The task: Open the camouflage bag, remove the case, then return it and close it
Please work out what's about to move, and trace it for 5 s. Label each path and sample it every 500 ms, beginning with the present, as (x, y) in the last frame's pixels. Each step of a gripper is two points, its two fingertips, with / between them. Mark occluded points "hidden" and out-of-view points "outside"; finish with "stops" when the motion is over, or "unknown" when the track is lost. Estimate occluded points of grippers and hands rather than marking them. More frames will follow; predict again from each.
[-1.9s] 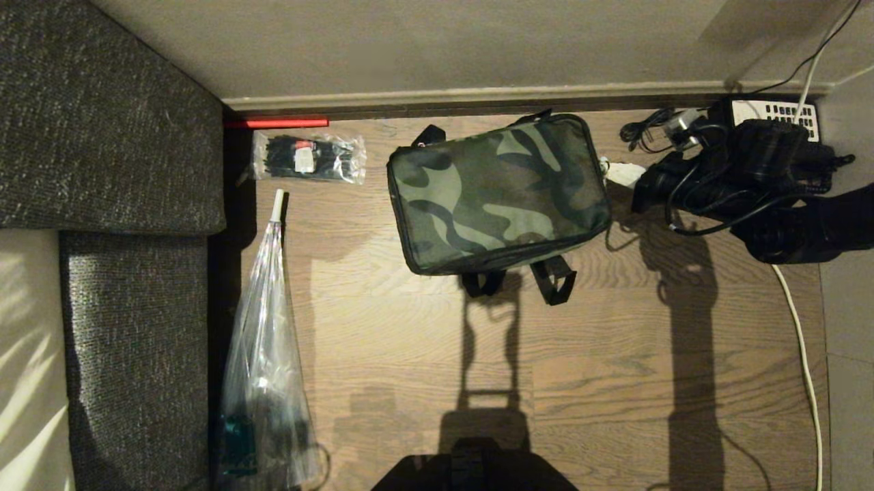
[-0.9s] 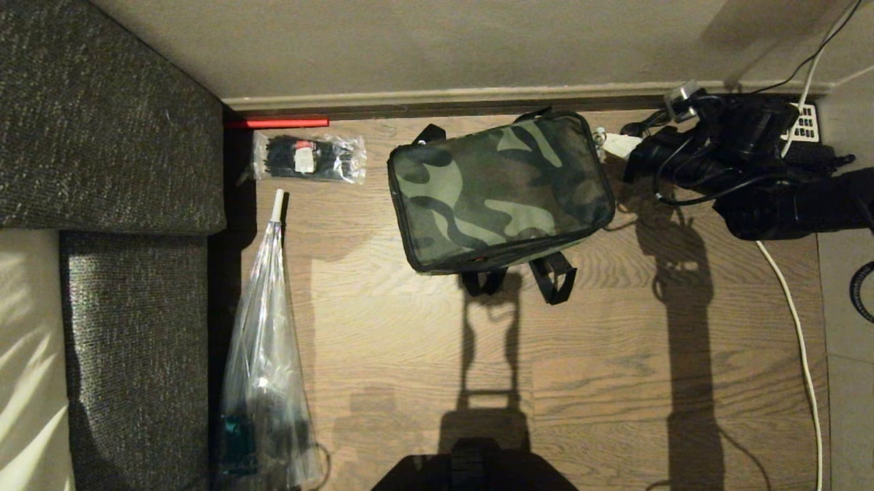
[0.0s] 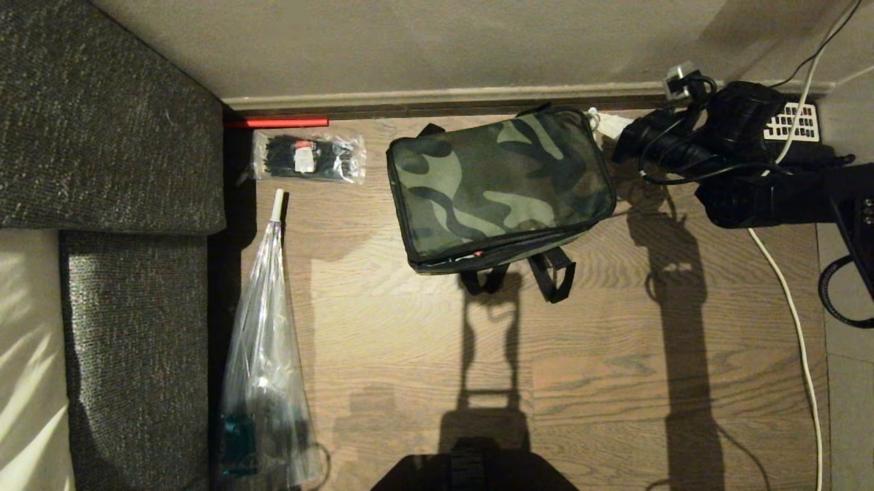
camouflage bag: (500, 192) (504, 192) (504, 192) (503, 193) (502, 197) (502, 199) (501, 201) (491, 207) (469, 218) stops
robot's right gripper: (597, 112)/(598, 112) (600, 99)/(600, 99) (596, 92)/(596, 91) (592, 88)/(593, 88) (588, 109)/(608, 102) (587, 170)/(620, 159) (580, 191)/(616, 179) (553, 217)/(586, 210) (546, 233)/(578, 229) (591, 290)/(622, 274) (597, 252)/(618, 267)

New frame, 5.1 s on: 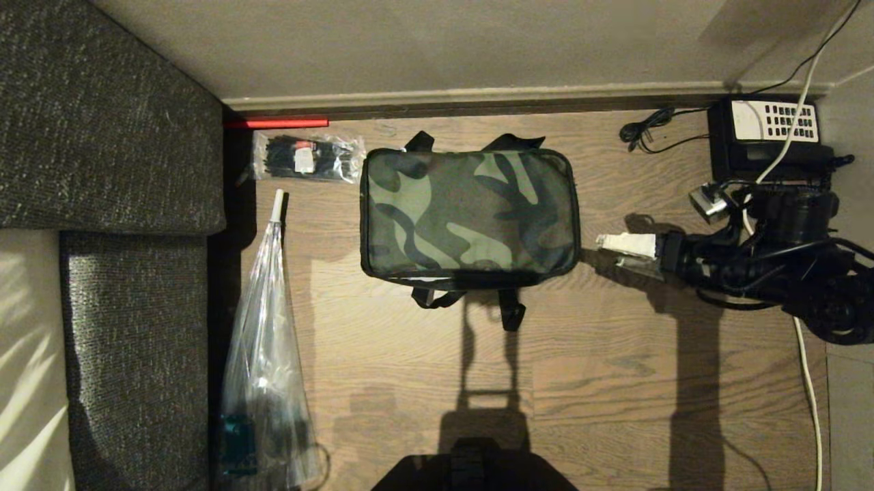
camouflage bag: (470, 218) (470, 218) (470, 218) (470, 218) (470, 215) (473, 211) (476, 205) (480, 203) (482, 200) (482, 199) (476, 213)
robot's right gripper: (597, 246)/(617, 264) (589, 241)/(604, 260) (576, 219)/(586, 246) (553, 190)/(561, 230) (556, 180)/(559, 217) (568, 180)/(568, 182) (579, 149)/(579, 151) (582, 125)/(581, 151) (601, 68)/(592, 123) (615, 56)/(602, 122) (581, 96)/(577, 172)

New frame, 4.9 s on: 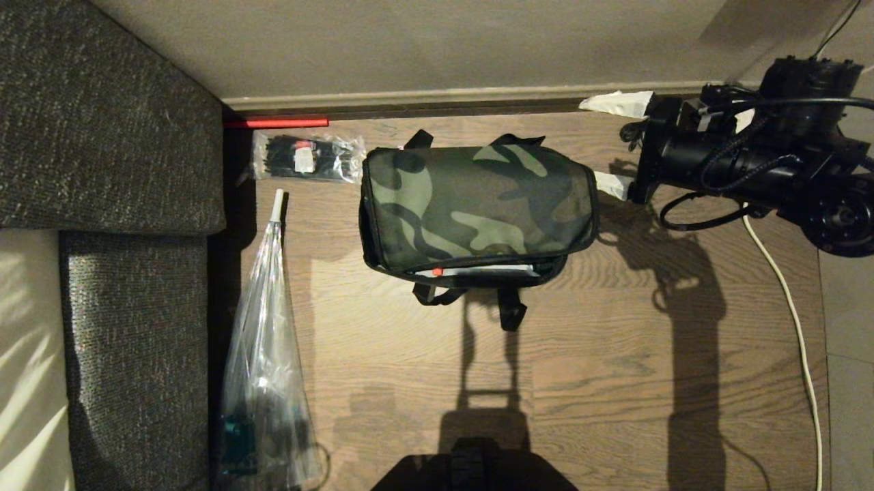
camouflage bag: (475, 214) (476, 209) (472, 192) (472, 171) (472, 150) stops
robot's right gripper: (586, 99)/(582, 172) (587, 64)/(576, 150) outside/(582, 88) outside/(596, 51) (636, 37)/(622, 91) (689, 298)/(689, 298) outside outside outside outside outside

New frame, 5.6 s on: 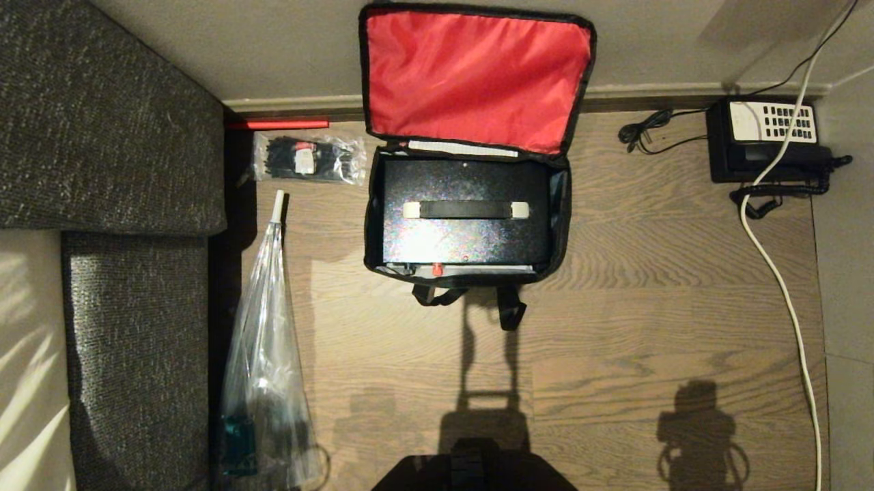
camouflage bag: (472, 147) (468, 174) (465, 199) (464, 210) stops
black case with handle: (466, 214) (464, 231) (462, 246) (462, 254) stops
robot's right gripper: outside outside outside outside outside outside outside outside (821, 363)/(823, 362) (562, 252)/(563, 252) (483, 273)/(516, 253)

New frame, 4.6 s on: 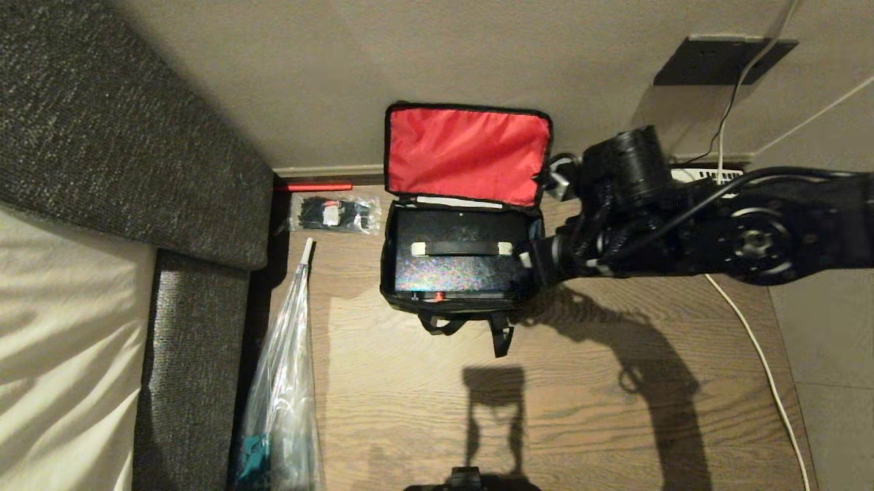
robot's right gripper: (525, 259)/(536, 256) (481, 266)/(516, 242) (464, 268)/(495, 223) (452, 272)/(470, 222) (462, 287)/(476, 239) (477, 261)/(492, 215) (480, 254)/(497, 210) (484, 273)/(499, 228) (478, 282)/(497, 229) (482, 267)/(506, 210) (482, 267)/(506, 210)

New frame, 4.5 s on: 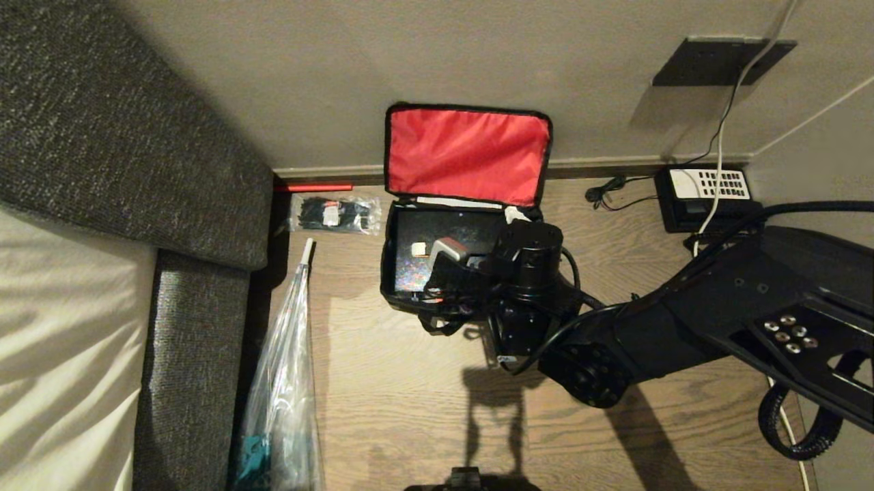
camouflage bag: (464, 210) (465, 203) stops
robot's right gripper: (482, 267)/(506, 210) (482, 267)/(506, 210) (481, 267)/(506, 210) (482, 266)/(506, 209) (482, 266)/(506, 209) (476, 275)/(499, 220) (464, 263)/(485, 213) (461, 261)/(481, 213) (464, 256)/(482, 213) (467, 257)/(484, 215) (477, 239)/(494, 199)

